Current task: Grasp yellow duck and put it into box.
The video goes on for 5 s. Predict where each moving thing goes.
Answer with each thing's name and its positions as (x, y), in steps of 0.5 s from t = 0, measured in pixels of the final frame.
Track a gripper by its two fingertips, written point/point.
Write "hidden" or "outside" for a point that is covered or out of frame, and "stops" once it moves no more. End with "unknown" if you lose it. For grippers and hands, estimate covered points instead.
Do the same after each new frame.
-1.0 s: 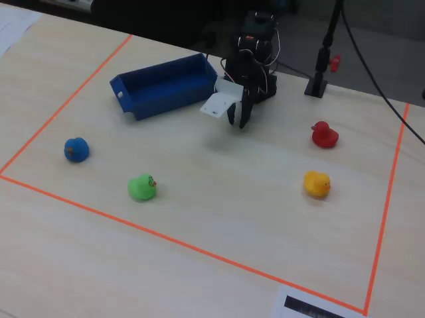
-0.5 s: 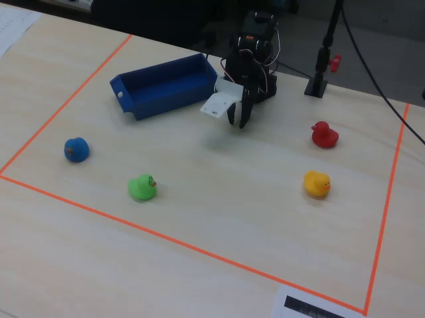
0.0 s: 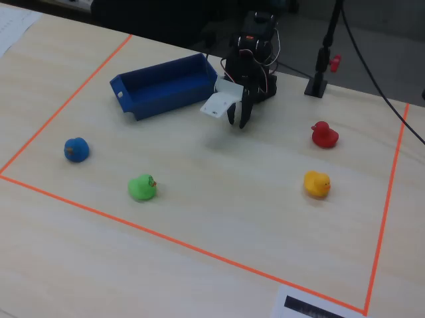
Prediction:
gripper: (234, 126)/(239, 129) (234, 126)/(239, 129) (235, 127)/(240, 129) (237, 127)/(240, 128) (227, 114)/(235, 114) (225, 134)/(242, 136) (261, 147)/(289, 146) (303, 149)/(334, 139) (308, 163)/(340, 153) (319, 170)/(351, 158) (320, 163)/(352, 150)

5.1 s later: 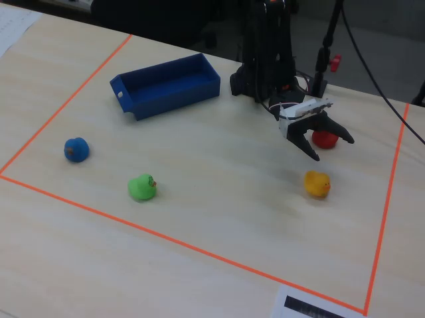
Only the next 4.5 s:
yellow rubber duck: (317, 184) (317, 184) (317, 184) (316, 184) (311, 184) (215, 129) (161, 80) (154, 78) (153, 93) (152, 99)
gripper: (321, 162)/(352, 150) (318, 177)/(348, 167) (312, 187)/(343, 178) (315, 190)/(336, 183) (315, 190)/(318, 188) (195, 141)/(199, 142) (153, 67)/(154, 70) (147, 84)/(148, 86) (140, 86)/(147, 99) (147, 71)/(147, 71)

